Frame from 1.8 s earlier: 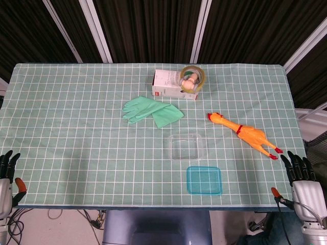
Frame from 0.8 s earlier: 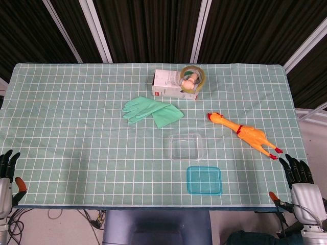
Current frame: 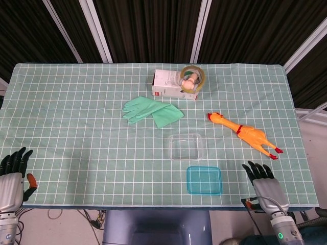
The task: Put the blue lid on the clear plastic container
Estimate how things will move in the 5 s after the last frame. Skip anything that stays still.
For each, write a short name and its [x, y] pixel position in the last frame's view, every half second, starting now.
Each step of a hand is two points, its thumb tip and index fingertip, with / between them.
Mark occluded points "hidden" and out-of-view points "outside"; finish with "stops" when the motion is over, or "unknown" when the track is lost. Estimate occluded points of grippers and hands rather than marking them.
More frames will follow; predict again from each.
right robot hand: [246, 202]/[243, 164] [220, 200]/[217, 162] [210, 199]/[208, 162] [207, 198]/[207, 163] [204, 198]/[203, 163] [202, 198]/[200, 163] stops

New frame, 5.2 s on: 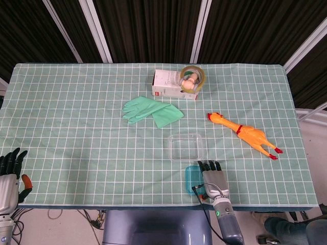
blue plastic lid: [203, 180] [200, 180] [201, 179] [210, 175] [219, 160] [209, 149] [198, 146] [190, 145] [184, 146] stops
left robot hand: [24, 175]/[27, 151] [23, 175]/[27, 151] [23, 175]/[27, 151] [23, 175]/[27, 151] [22, 174]/[26, 150] [19, 174]/[22, 150] [16, 174]/[19, 150] stops
right robot hand: [200, 196]/[198, 161] [199, 197]/[196, 161] [200, 196]/[197, 161] [210, 193]/[206, 156] [218, 178]/[215, 139] [211, 165]/[203, 128] [200, 161]/[191, 126] [190, 160]/[185, 125] [184, 161]/[178, 126] stops

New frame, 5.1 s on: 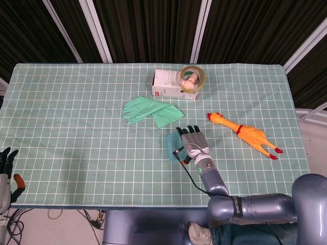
right robot hand: [182, 162]/[177, 128] [184, 161]/[178, 127] [184, 161]/[178, 127] [183, 162]/[177, 128] [183, 162]/[177, 128] [182, 162]/[176, 128] [183, 162]/[177, 128] [185, 162]/[179, 128] [186, 161]/[180, 129] [189, 159]/[183, 127] [193, 153]/[189, 131]

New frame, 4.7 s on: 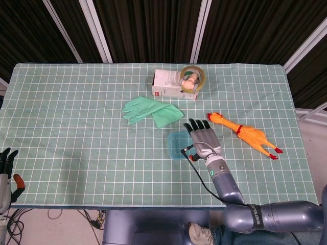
right robot hand: [190, 157]/[184, 124] [195, 151]/[192, 135] [198, 149]/[197, 143] [198, 151]/[199, 148] [196, 155]/[196, 152] [197, 155]/[197, 152] [198, 156]/[198, 153] [199, 155]/[199, 153] [199, 155]/[199, 152] [198, 155]/[198, 152] [197, 152]/[197, 150]

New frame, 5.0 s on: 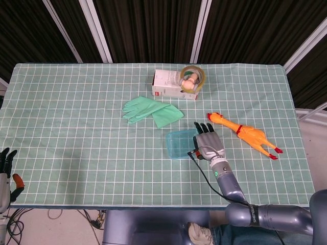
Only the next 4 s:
right robot hand: [197, 152]/[197, 150] [198, 134]/[198, 131] [194, 132]/[194, 130] [193, 132]/[194, 129] [194, 133]/[195, 130] [194, 132]/[195, 130] [194, 133]/[194, 130] [193, 133]/[194, 131] [196, 129]/[195, 105]

